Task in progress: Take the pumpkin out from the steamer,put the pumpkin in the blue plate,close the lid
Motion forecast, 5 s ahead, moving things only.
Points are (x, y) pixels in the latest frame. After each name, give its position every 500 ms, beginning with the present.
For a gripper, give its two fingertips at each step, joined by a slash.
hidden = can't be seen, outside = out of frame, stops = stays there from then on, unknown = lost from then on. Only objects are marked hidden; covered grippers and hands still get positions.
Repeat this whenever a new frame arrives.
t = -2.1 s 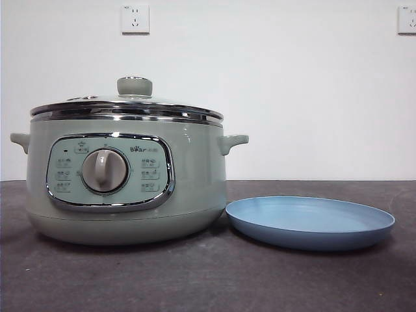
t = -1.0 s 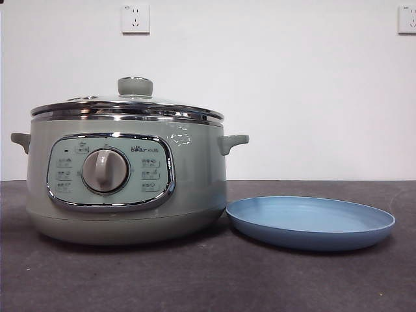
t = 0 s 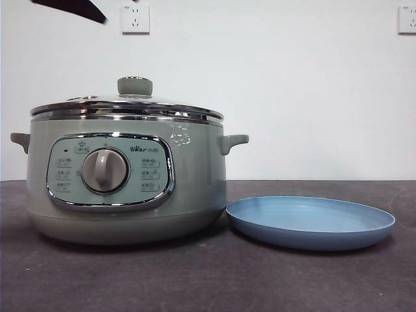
glass steamer lid with knob: (127, 105) (127, 105) (127, 105) (128, 104) (115, 74) (81, 6) hidden hidden hidden hidden hidden
left gripper: (105, 23)/(136, 0) (130, 81)/(164, 74) (122, 96)/(158, 91) (123, 96)/(152, 94) (124, 94)/(153, 92) outside outside outside outside outside outside
right gripper: outside outside outside outside outside (316, 0)/(338, 20) (185, 1)/(229, 35) (105, 32)/(166, 56) (92, 157)/(153, 164) (156, 109)/(202, 112) (274, 48)/(328, 41)

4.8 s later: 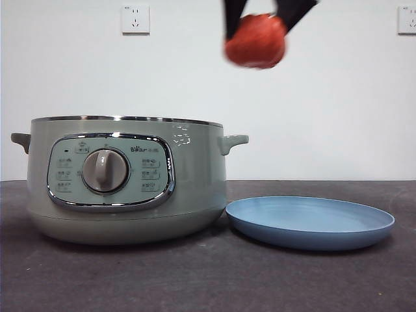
glass steamer lid with knob: hidden hidden hidden hidden hidden (112, 70) (127, 100) (127, 105) stops
small orange pumpkin: (255, 40) (361, 52) (333, 138) (312, 205) (316, 205) stops
left gripper: outside outside outside outside outside (106, 53)/(138, 52) (122, 90)/(153, 89) (121, 97)/(151, 95) (115, 79)/(146, 74) outside (31, 7)/(48, 0)
right gripper: (228, 40)/(276, 40) (326, 59)/(388, 44) (301, 143)/(357, 133) (282, 209)/(333, 203) (280, 160)/(341, 159) (320, 24)/(385, 40) outside outside outside outside (358, 0)/(390, 2)

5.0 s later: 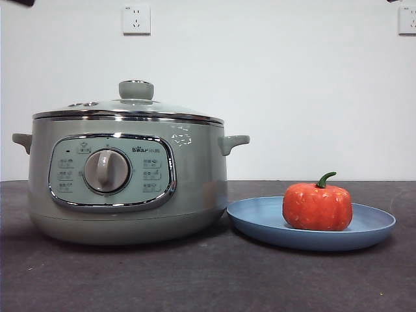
left gripper: (32, 6)/(49, 0) (20, 24)/(36, 0) (20, 29)/(36, 0) outside outside outside outside outside outside outside outside
right gripper: (358, 0)/(389, 1) (374, 0)/(402, 17) (403, 0)/(411, 35) (404, 0)/(412, 37) (404, 0)/(412, 37) (404, 0)/(412, 37) (404, 0)/(412, 37) (404, 0)/(412, 37) outside outside outside

